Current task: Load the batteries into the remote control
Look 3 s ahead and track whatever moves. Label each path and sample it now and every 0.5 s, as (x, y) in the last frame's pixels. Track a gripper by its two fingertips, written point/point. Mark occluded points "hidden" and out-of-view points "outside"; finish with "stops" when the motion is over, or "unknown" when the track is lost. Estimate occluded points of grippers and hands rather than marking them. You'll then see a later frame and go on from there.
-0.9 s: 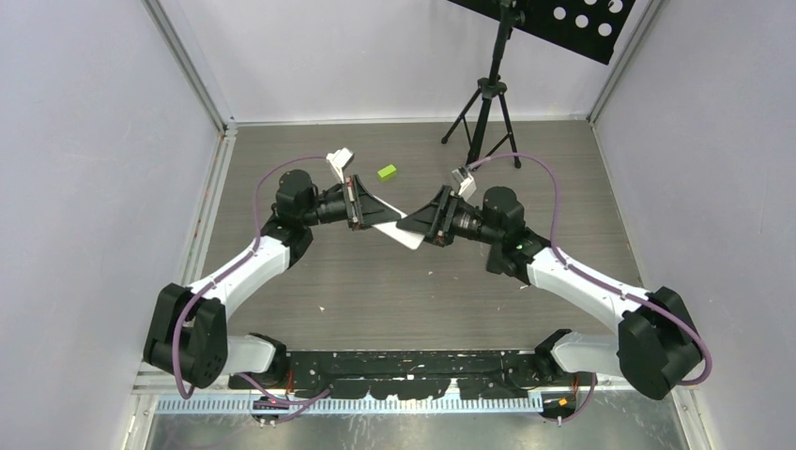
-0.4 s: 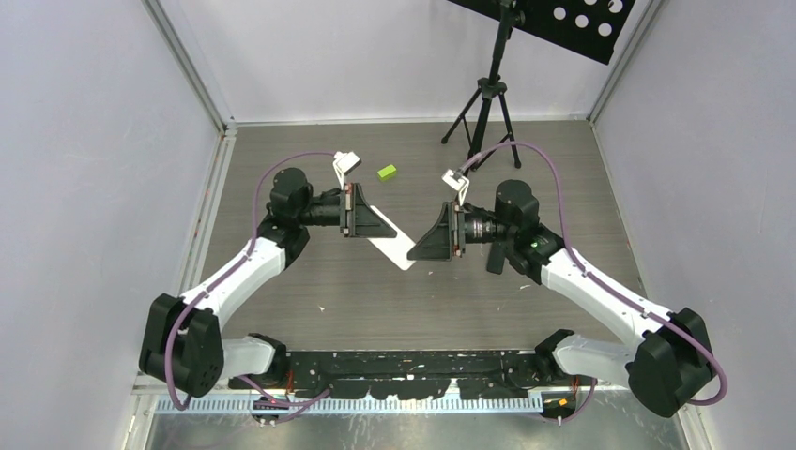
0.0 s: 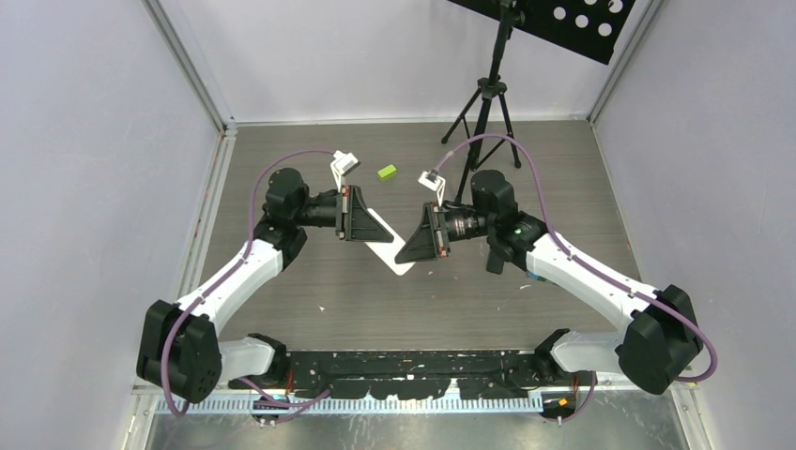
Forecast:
white remote control: (386, 241) (410, 235) (469, 240) stops
robot's left gripper: (394, 237)/(394, 237) (380, 224)/(394, 226) (347, 238)/(376, 235) (342, 241)/(372, 238) (327, 236)/(360, 232) (287, 227)/(324, 223) (241, 248)/(283, 244)
robot's right gripper: (396, 258)/(397, 256) (406, 244)/(409, 243) (474, 246)/(480, 246) (477, 252)/(483, 251) (458, 260)/(481, 255) (506, 210)/(542, 218) (634, 219)/(676, 238)

